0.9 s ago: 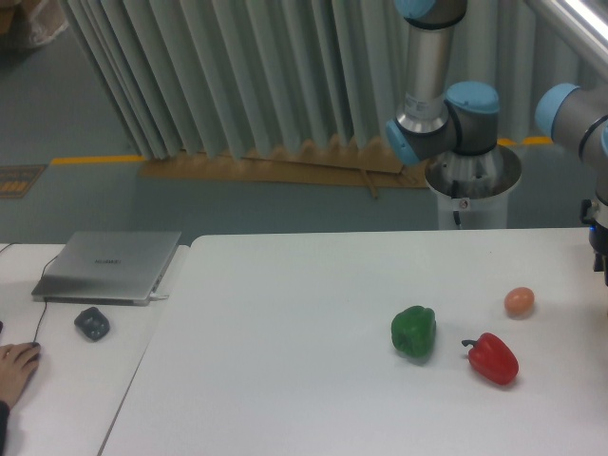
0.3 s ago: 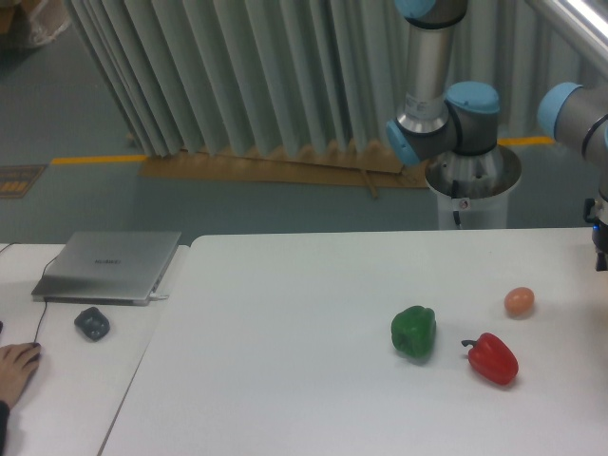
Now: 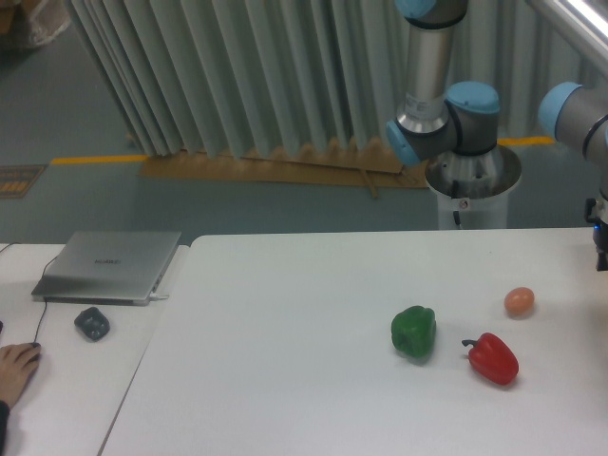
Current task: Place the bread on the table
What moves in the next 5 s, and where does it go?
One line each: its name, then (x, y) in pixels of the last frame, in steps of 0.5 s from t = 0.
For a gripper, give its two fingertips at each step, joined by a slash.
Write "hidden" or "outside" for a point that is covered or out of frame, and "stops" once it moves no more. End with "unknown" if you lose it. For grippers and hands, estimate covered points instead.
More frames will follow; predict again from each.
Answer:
gripper: outside/(606, 272) outside/(606, 271) outside outside outside outside outside outside outside outside outside

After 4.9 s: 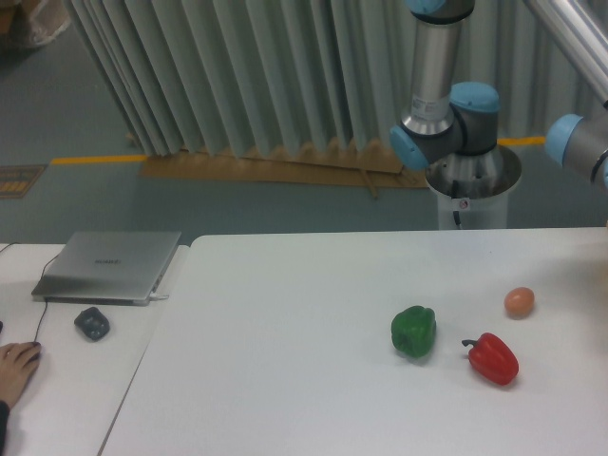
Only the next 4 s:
piece of bread: hidden hidden hidden hidden (588, 279) (578, 313) (572, 340) stops
gripper: outside outside outside outside (606, 282)/(598, 273) (577, 334)/(568, 324) (587, 348)/(563, 319) (603, 345)/(570, 308) outside

